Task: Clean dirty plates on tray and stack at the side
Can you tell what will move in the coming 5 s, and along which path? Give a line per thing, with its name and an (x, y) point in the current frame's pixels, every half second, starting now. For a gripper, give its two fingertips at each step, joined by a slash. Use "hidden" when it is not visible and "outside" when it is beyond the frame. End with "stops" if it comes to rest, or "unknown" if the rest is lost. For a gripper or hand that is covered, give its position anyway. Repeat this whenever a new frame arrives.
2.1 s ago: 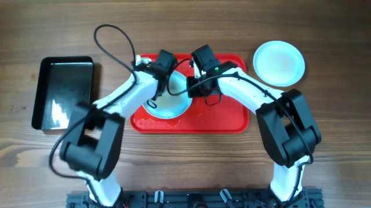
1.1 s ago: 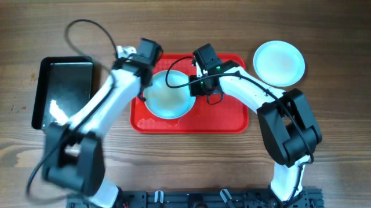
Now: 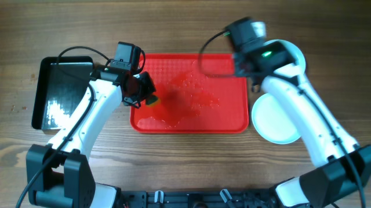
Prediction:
light blue plate: (278, 117) (278, 117) (278, 113) (246, 89) (226, 70) (244, 63) (274, 60) (280, 62) stops
red plastic tray: (190, 94) (190, 94) (190, 94) (186, 93) stops
robot's right gripper: (248, 63)/(266, 61) (294, 115)/(310, 134) (289, 136)/(289, 137) (286, 102)/(286, 102) (237, 56)/(237, 56) (296, 60)/(297, 60) (297, 71)/(297, 71) (235, 93)/(252, 100) (236, 101)/(245, 104) (239, 84)/(240, 84) (238, 95)/(244, 95)

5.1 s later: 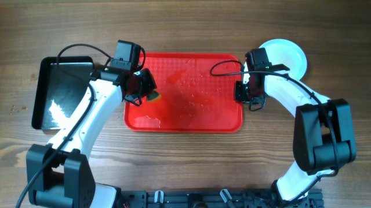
orange and green sponge: (150, 93) (150, 93) (150, 93) (100, 73) (70, 95) (67, 93) stops
red plastic tray: (183, 92) (182, 83) stops
robot's left gripper: (150, 88)/(150, 88) (149, 88)/(150, 88) (149, 88)/(150, 88) (111, 70)/(111, 70) (60, 98)/(72, 81) (56, 97)/(72, 71) (56, 97)/(72, 71) (56, 97)/(72, 71) (56, 97)/(72, 71) (56, 97)/(72, 71) (91, 101)/(116, 88)
robot's right gripper: (237, 99)/(243, 100) (238, 86)/(239, 86) (239, 92)/(240, 92) (236, 83)/(252, 84) (232, 75)/(252, 75) (254, 119)/(284, 120) (254, 103)/(276, 122) (252, 109)/(276, 102) (261, 107)/(292, 103) (264, 106)/(297, 103) (264, 106)/(297, 103)

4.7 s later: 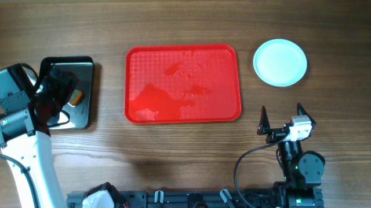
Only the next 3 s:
robot's left gripper: (59, 101)/(75, 75) (103, 105)/(129, 101) (108, 111)/(135, 111) (99, 111)/(130, 112) (98, 109)/(130, 112) (92, 111)/(124, 110) (92, 111)/(124, 110)

